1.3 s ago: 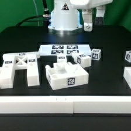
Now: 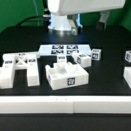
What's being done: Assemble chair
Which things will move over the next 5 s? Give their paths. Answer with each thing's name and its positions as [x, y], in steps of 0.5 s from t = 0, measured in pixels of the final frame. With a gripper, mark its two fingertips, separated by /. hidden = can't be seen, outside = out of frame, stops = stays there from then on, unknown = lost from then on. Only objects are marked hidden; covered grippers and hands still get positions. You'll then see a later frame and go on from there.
white chair seat: [67, 75] [67, 75] [67, 75] [67, 75] [67, 75] [67, 76] [68, 76] [76, 77] [81, 78] [87, 80] [97, 84]
white chair leg: [62, 61] [62, 61] [62, 61] [62, 61] [62, 61] hidden [59, 61] stops
gripper: [78, 33]/[99, 30] [67, 46]/[89, 42] [66, 58]/[87, 54] [69, 67]/[89, 63] [71, 73]/[90, 69] [78, 72]/[84, 70] [80, 71]/[81, 71] [83, 71]/[84, 71] [97, 78]/[98, 77] [101, 78]/[102, 78] [115, 84]/[117, 84]

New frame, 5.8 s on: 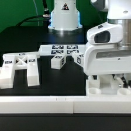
gripper: [127, 88]/[129, 88] [107, 78]/[129, 76] [101, 62]/[126, 60] [92, 61]/[115, 58] [77, 61]/[98, 59] [74, 63]/[91, 58] [76, 63]/[93, 57] [83, 58]/[100, 53] [79, 57]/[97, 53] [74, 56]/[92, 52] [73, 57]/[91, 54]

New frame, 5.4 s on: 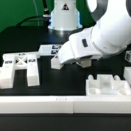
white chair leg: [82, 60] [82, 60] [83, 53] [84, 48] [85, 46] [87, 47] [90, 47] [93, 47] [106, 46] [108, 51] [115, 54]
gripper: [74, 62]/[92, 59] [79, 62]/[90, 60] [81, 62]/[89, 60] [82, 48]/[90, 47] [81, 51]/[90, 49] [85, 47]/[94, 46] [87, 46]/[96, 45] [88, 45]/[99, 44] [102, 44]/[114, 42] [104, 48]/[116, 46] [109, 49]/[122, 48]

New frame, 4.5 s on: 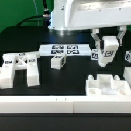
white chair leg: [108, 51] [115, 54] [126, 61] [126, 61] [128, 70] [128, 74] [129, 76] [129, 77] [127, 77] stops
gripper: [104, 48]/[116, 46] [109, 49]/[122, 48] [122, 55]/outside [123, 56]/outside [124, 63]/outside [126, 67]/outside [126, 70]/outside [126, 72]/outside [117, 76]/outside [119, 64]/outside [117, 62]/outside

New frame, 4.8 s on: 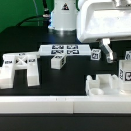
white chair seat: [109, 89] [109, 89] [109, 89] [109, 89] [110, 89] [111, 88] [113, 88] [114, 87] stops
white chair leg: [127, 77] [127, 77] [127, 77] [127, 77] [128, 77] [130, 76] [130, 76] stops
gripper: [116, 60]/outside [119, 64]/outside [118, 68]/outside [115, 69]/outside [122, 68]/outside [125, 67]/outside [126, 66]/outside [124, 66]/outside [119, 67]/outside [119, 69]/outside [123, 71]/outside

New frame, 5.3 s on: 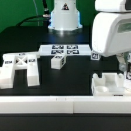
gripper: [128, 69]/outside [128, 68]/outside [128, 67]/outside [129, 67]/outside [121, 67]/outside [121, 71]/outside [123, 72]/outside [129, 71]/outside [128, 70]/outside [127, 69]/outside [128, 69]/outside

